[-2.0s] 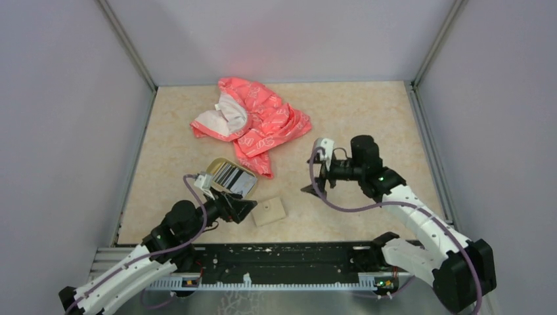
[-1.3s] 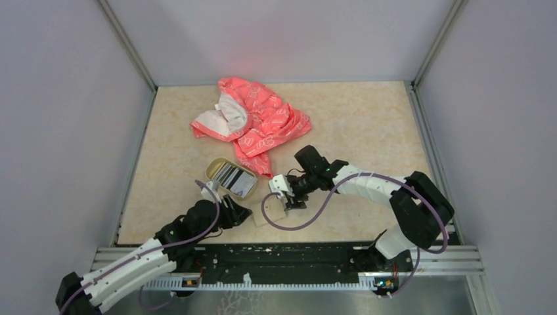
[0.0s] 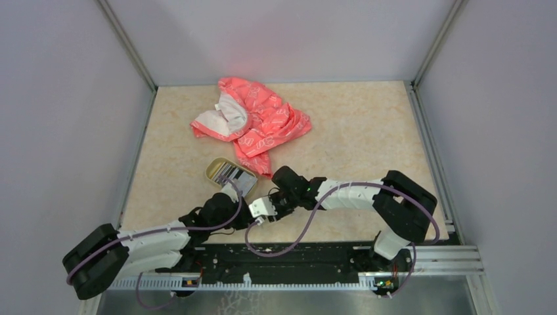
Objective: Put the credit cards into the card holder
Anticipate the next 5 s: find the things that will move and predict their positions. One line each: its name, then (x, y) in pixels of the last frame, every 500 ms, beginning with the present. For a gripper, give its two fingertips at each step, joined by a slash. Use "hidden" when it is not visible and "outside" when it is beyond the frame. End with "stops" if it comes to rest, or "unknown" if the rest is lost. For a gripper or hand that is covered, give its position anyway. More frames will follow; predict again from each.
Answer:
robot's left gripper: (262, 219)/(263, 219) (264, 219)/(264, 219) (264, 219)/(264, 219) (266, 219)/(266, 219) (268, 220)/(268, 220) (268, 220)/(268, 220) (268, 220)/(268, 220) (267, 220)/(267, 220) (269, 221)/(269, 221) (272, 226)/(272, 226) (272, 227)/(272, 227)

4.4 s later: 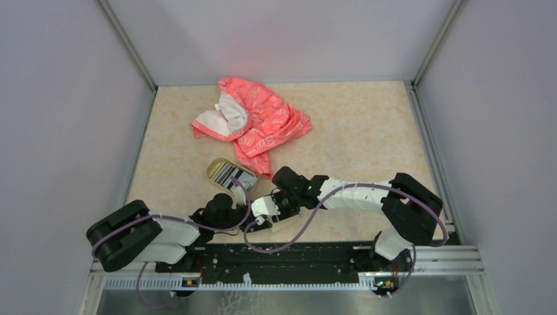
beige card holder with blue lining: (282, 218) (282, 218) (282, 218) (283, 218) (283, 218) (283, 218) (283, 217) (283, 217) (284, 215) (285, 211) (286, 207)
robot's left gripper: (272, 225)/(272, 225) (272, 227)/(272, 227) (272, 227)/(272, 227) (272, 226)/(272, 226) (271, 225)/(271, 225) (268, 223)/(270, 224) (267, 224)/(269, 225) (268, 224)/(270, 224) (268, 224)/(270, 224) (264, 215)/(272, 217) (264, 212)/(271, 215)
robot's right gripper: (281, 213)/(277, 204) (281, 217)/(277, 207) (281, 215)/(279, 212) (281, 213)/(280, 211) (285, 204)/(285, 204) (287, 210)/(284, 196) (281, 215)/(277, 200) (281, 212)/(279, 205) (279, 205)/(279, 204) (287, 188)/(287, 188) (290, 187)/(290, 186)

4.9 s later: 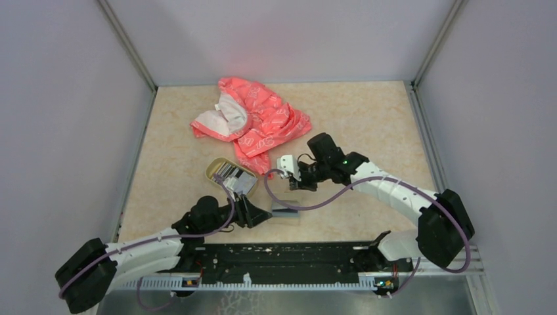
beige card holder with blue lining: (285, 207) (288, 205) (297, 200) (307, 194) (306, 196) stops
robot's left gripper: (264, 212)/(271, 214) (265, 213)/(271, 215) (266, 214)/(271, 215) (266, 212)/(271, 214) (266, 206)/(269, 208) (268, 208)/(270, 208) (273, 216)/(273, 216) (281, 207)/(281, 207) (284, 207)/(284, 207) (287, 205)/(287, 205) (289, 205)/(289, 205)
robot's right gripper: (290, 187)/(290, 186) (294, 183)/(294, 182) (319, 176)/(319, 175) (325, 171)/(330, 156) (301, 201)/(296, 178) (305, 216)/(295, 192) (298, 207)/(299, 181) (296, 209)/(302, 186) (297, 212)/(304, 191) stops

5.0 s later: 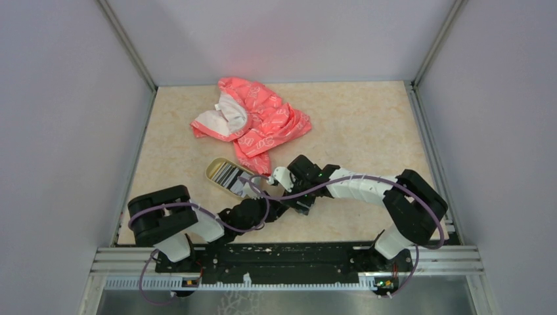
beige card holder with blue lining: (305, 198) (305, 196) (305, 194) (306, 193) (310, 190) stops
robot's left gripper: (289, 205)/(289, 205) (287, 206)/(287, 206) (289, 201)/(289, 201) (295, 197)/(295, 197) (300, 190)/(300, 190) (309, 181)/(309, 181) (316, 182)/(316, 182) (300, 181)/(301, 181) (256, 181)/(273, 187) (240, 186)/(257, 190) (238, 185)/(254, 188)
robot's right gripper: (298, 210)/(303, 193) (298, 205)/(302, 195) (301, 200)/(305, 195) (304, 198)/(307, 194) (304, 200)/(311, 189) (313, 177)/(323, 161) (317, 184)/(319, 175) (318, 190)/(319, 183) (315, 199)/(317, 193) (308, 201)/(310, 196) (297, 181)/(298, 166)

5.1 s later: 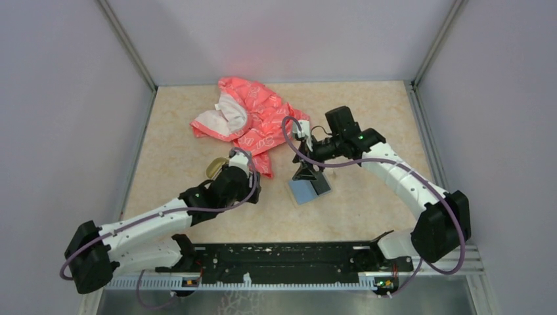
grey credit card with black stripe: hidden hidden hidden hidden hidden (251, 187) (268, 194) (280, 197) (284, 196) (286, 201) (287, 203)
robot's left gripper: (241, 183)/(259, 188) (241, 181)/(258, 188) (244, 182)/(258, 188) (250, 184)/(256, 186) (252, 182)/(252, 182) (255, 178)/(255, 178) (270, 193)/(270, 193) (281, 195)/(281, 195) (285, 194)/(285, 194) (284, 200)/(286, 206) (283, 210)/(283, 211)
robot's right gripper: (292, 178)/(293, 163) (297, 183)/(298, 170) (297, 183)/(298, 170) (297, 183)/(298, 170) (297, 184)/(298, 171) (300, 192)/(298, 177) (297, 193)/(294, 178) (291, 195)/(287, 182) (288, 191)/(287, 190) (289, 194)/(289, 194) (291, 198)/(291, 198)

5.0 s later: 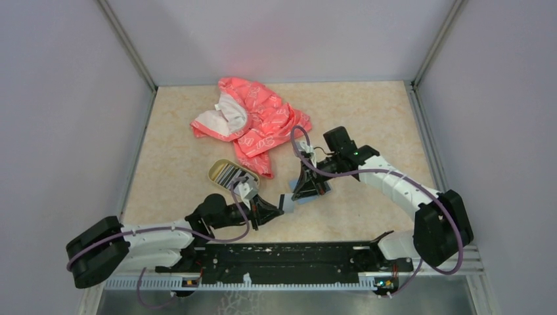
grey credit card with black stripe: (287, 204) (287, 203) (289, 203) (289, 196) (297, 185) (311, 177) (316, 179) (317, 182) stops
robot's left gripper: (284, 211)/(284, 211) (285, 213)/(285, 213) (287, 212)/(287, 212) (287, 208)/(287, 208) (282, 202)/(287, 207) (289, 195)/(294, 196) (301, 193)/(303, 193) (300, 196)/(300, 196) stops
robot's right gripper: (291, 198)/(291, 198) (289, 198)/(288, 194) (288, 196)/(287, 194) (287, 196)/(287, 195) (297, 182)/(297, 182) (312, 174)/(312, 174) (316, 178)/(316, 178) (317, 179)/(317, 179) (316, 181)/(317, 181) stops

